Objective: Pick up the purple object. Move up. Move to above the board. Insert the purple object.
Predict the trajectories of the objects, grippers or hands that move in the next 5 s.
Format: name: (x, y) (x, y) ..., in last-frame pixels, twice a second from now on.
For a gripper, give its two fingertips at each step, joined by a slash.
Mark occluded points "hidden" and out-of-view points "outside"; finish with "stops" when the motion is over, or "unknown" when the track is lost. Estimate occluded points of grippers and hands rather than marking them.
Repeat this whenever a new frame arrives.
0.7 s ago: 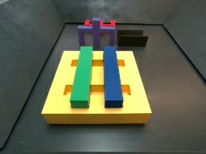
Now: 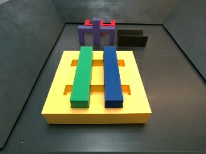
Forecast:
purple three-pronged block: (97, 31) (97, 31) (97, 31) (96, 30) (96, 29) (96, 28) (96, 27) (96, 26) hidden hidden hidden
robot gripper: (88, 1)/(111, 2) (87, 14)/(109, 14) (86, 22)/(107, 23) (89, 25)/(102, 25) (91, 24)/(100, 25) (91, 23)/(100, 23) (92, 22)/(100, 22) (92, 21)/(100, 22) outside outside outside

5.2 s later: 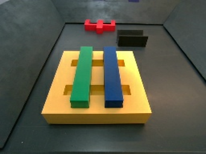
purple three-pronged block: hidden (97, 19) (93, 35) (88, 57) (94, 61) (97, 63) (97, 63) (95, 66) (98, 73) (98, 75) (97, 77)
robot gripper: outside (85, 5)/(109, 6) (81, 24)/(104, 24) (76, 50)/(98, 50) (82, 54)/(105, 54) (86, 57)/(107, 56) (86, 57)/(107, 56) (84, 60)/(105, 60) (88, 67)/(109, 66) (88, 69)/(108, 68) (87, 71)/(107, 71)

